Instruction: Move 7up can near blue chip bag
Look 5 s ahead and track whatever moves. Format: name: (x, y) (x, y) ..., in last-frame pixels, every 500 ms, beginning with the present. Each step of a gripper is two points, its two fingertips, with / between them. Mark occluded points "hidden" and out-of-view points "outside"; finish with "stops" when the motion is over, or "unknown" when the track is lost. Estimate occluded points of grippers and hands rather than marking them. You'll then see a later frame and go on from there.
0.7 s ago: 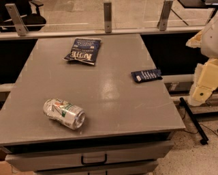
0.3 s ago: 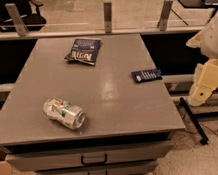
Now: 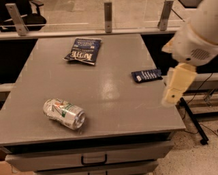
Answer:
silver 7up can: (64, 114) (64, 114) (64, 114) (64, 114) (64, 114) (64, 114) (64, 114) (66, 111) (70, 104) (74, 95) (75, 81)
robot gripper with yellow fingers: (167, 104)/(163, 50) (132, 105)/(130, 53) (97, 107)/(97, 56) (82, 107)/(87, 58) (63, 108)/(75, 62) (58, 112)/(73, 69) (53, 115)/(71, 77) (52, 116)/(70, 83) (58, 109)/(70, 87) (62, 101)/(71, 86) (65, 87)/(72, 72)

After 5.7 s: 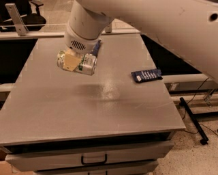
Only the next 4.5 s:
silver 7up can: (77, 63) (84, 51) (89, 42) (94, 42) (98, 43) (103, 46) (107, 50) (110, 54) (110, 53) (109, 53)
robot gripper with yellow fingers: (68, 70)/(74, 55) (76, 58)/(81, 44) (83, 49)/(88, 36) (88, 48)/(92, 36) (93, 49)/(97, 37) (98, 52)/(101, 40) (100, 58)/(104, 41) (101, 64)/(105, 39) (106, 53)/(111, 27) (114, 36)/(121, 9)

